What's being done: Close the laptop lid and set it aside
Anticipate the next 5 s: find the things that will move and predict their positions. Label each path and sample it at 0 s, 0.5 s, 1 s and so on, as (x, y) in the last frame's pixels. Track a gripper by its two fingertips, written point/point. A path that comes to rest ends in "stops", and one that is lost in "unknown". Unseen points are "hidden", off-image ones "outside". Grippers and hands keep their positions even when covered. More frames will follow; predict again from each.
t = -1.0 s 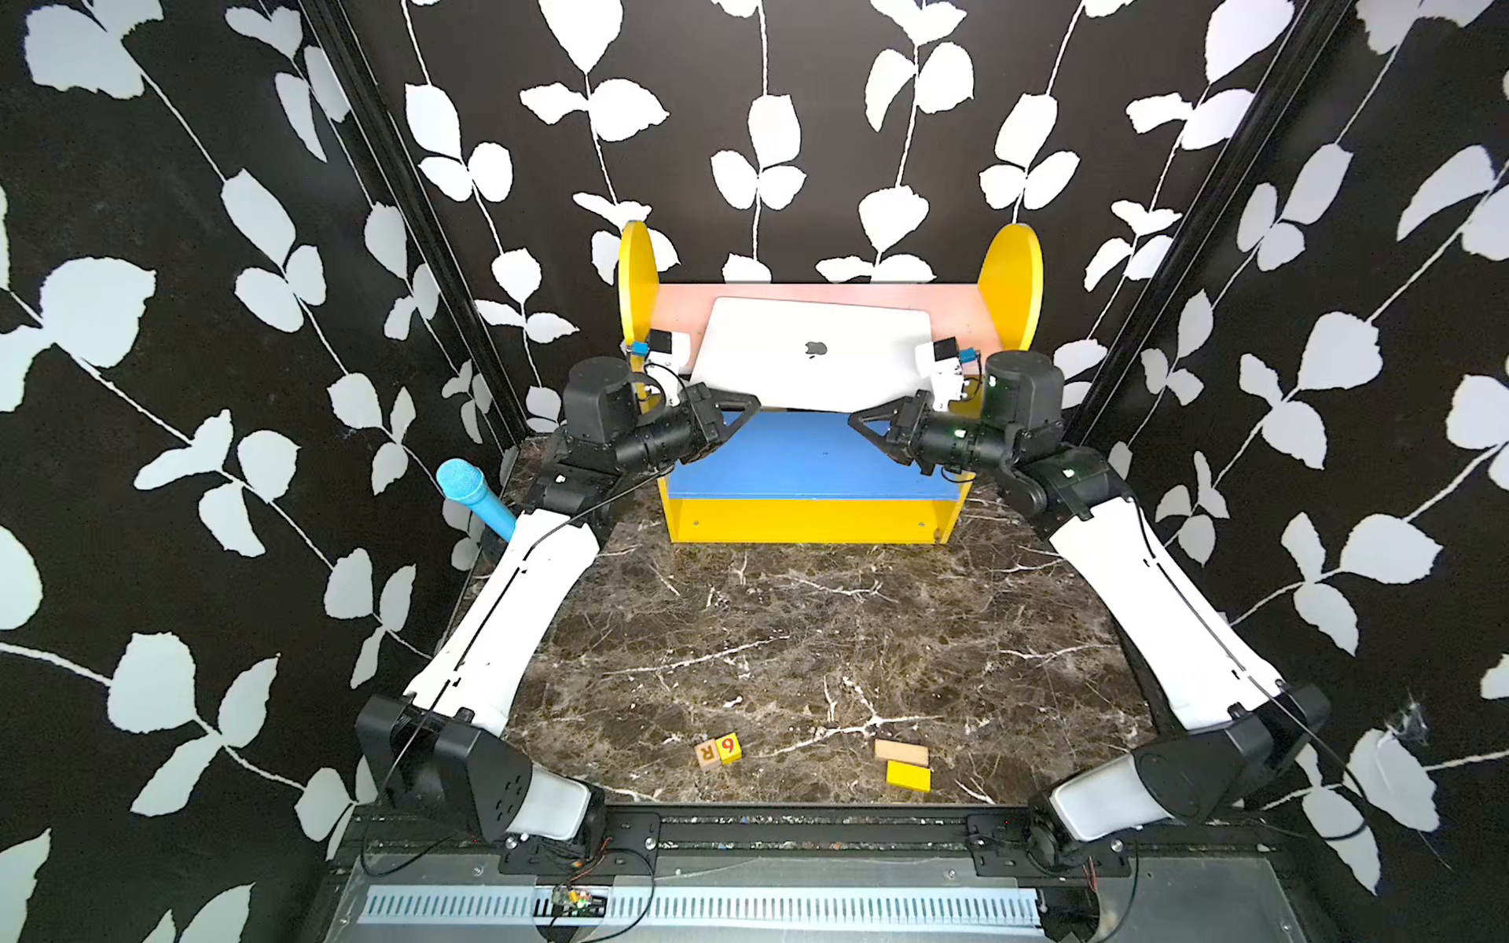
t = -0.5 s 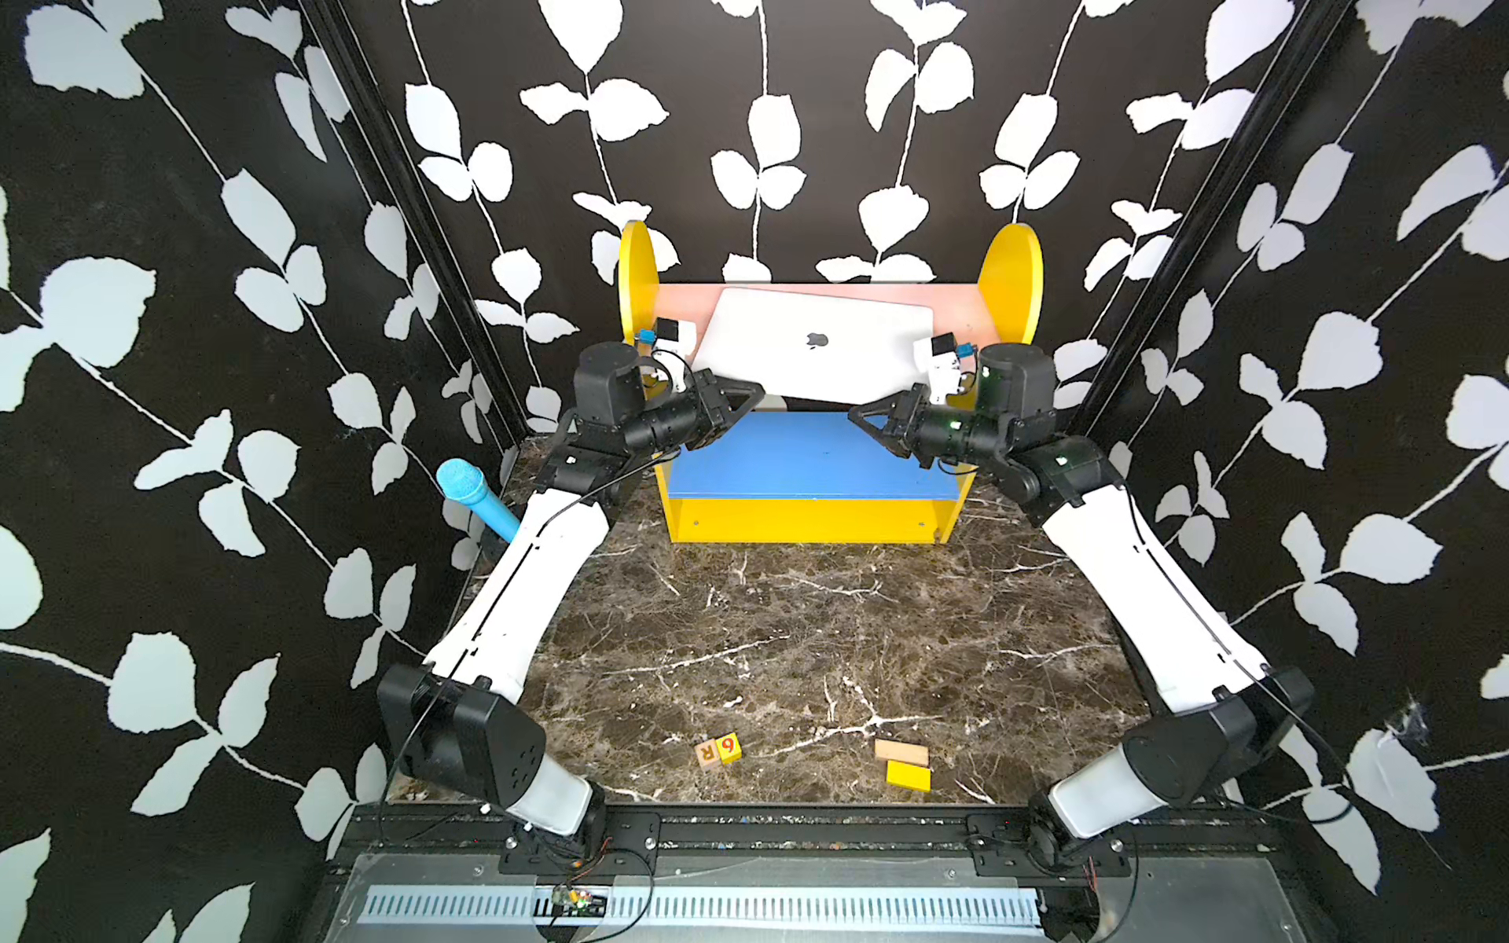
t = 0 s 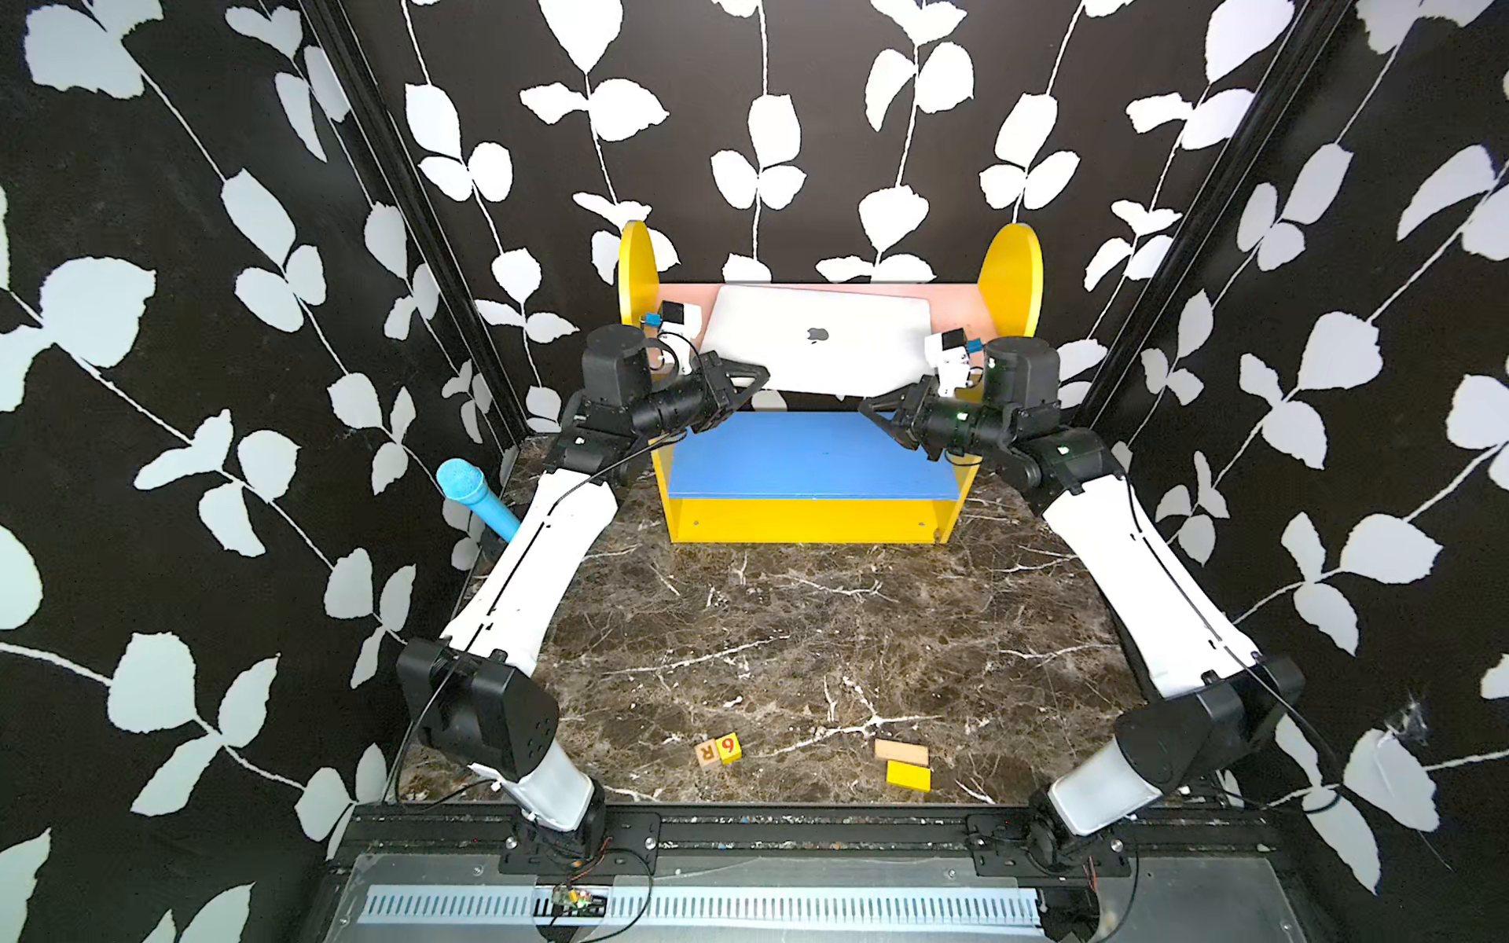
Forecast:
robot's right gripper: (862, 405)/(863, 407) (861, 392)/(863, 394) (860, 390)/(862, 392) (858, 387)/(860, 389) (857, 383)/(859, 385) (856, 383)/(857, 385) (855, 376)/(857, 378) (857, 371)/(858, 373) (865, 369)/(866, 371) stops

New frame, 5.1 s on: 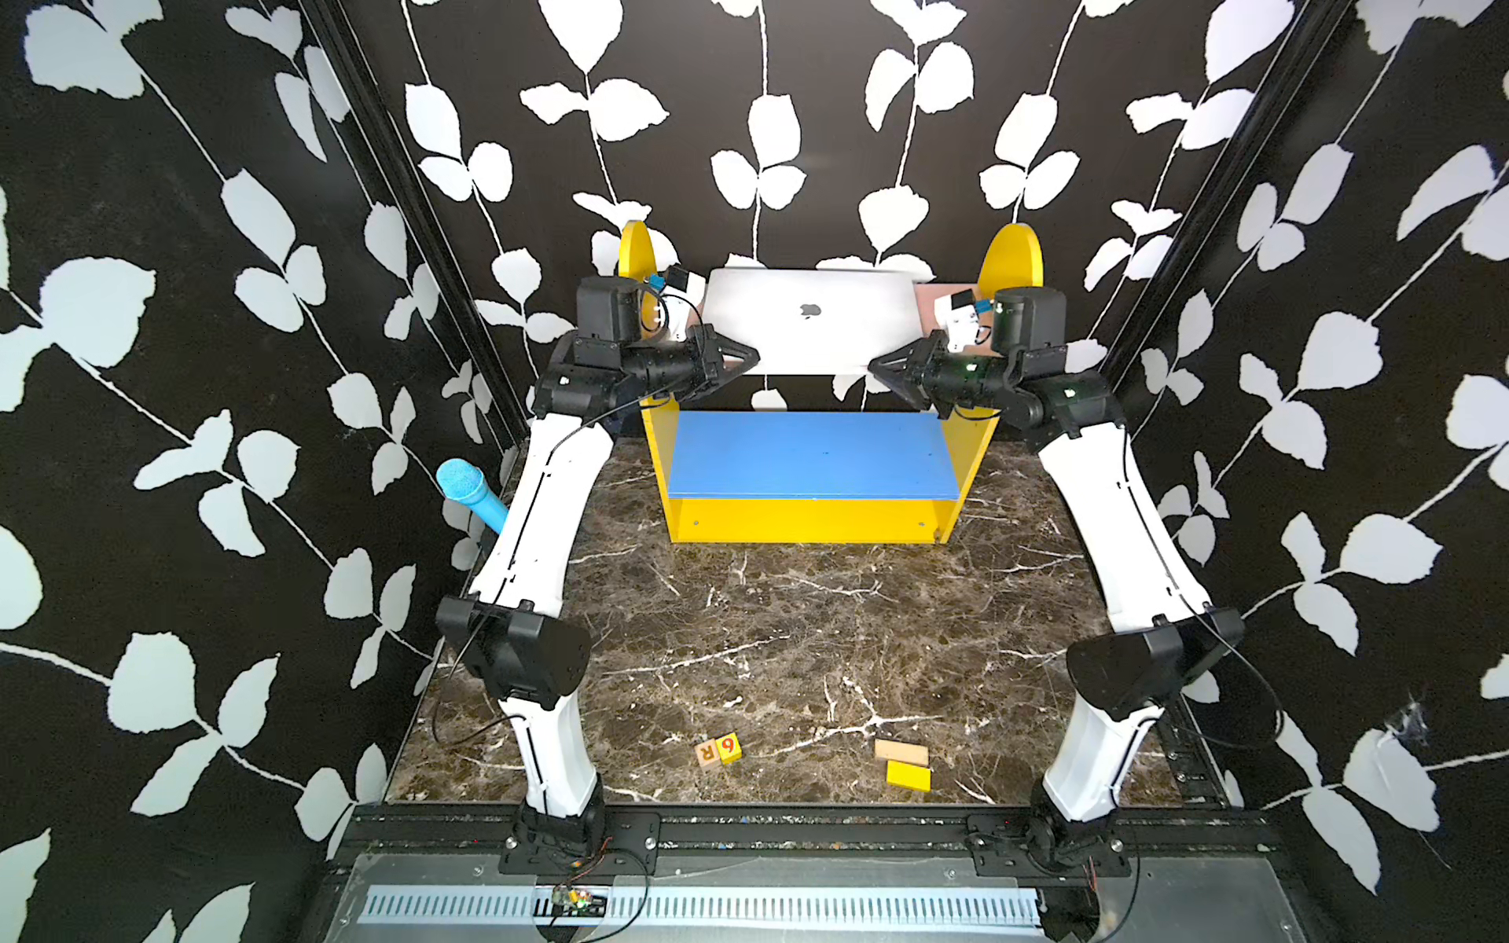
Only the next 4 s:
robot's left gripper: (755, 357)/(758, 355) (719, 384)/(731, 379) (655, 436)/(698, 433) (583, 510)/(647, 502) (544, 558)/(607, 534) (535, 600)/(596, 573) (545, 592)/(606, 580) (565, 566)/(624, 562) (570, 563)/(628, 560)
robot's right gripper: (872, 363)/(877, 371) (889, 373)/(901, 390) (907, 421)/(938, 447) (943, 486)/(990, 497) (991, 551)/(1057, 563) (1006, 579)/(1074, 593) (999, 583)/(1064, 593) (984, 564)/(1046, 569) (992, 563)/(1054, 572)

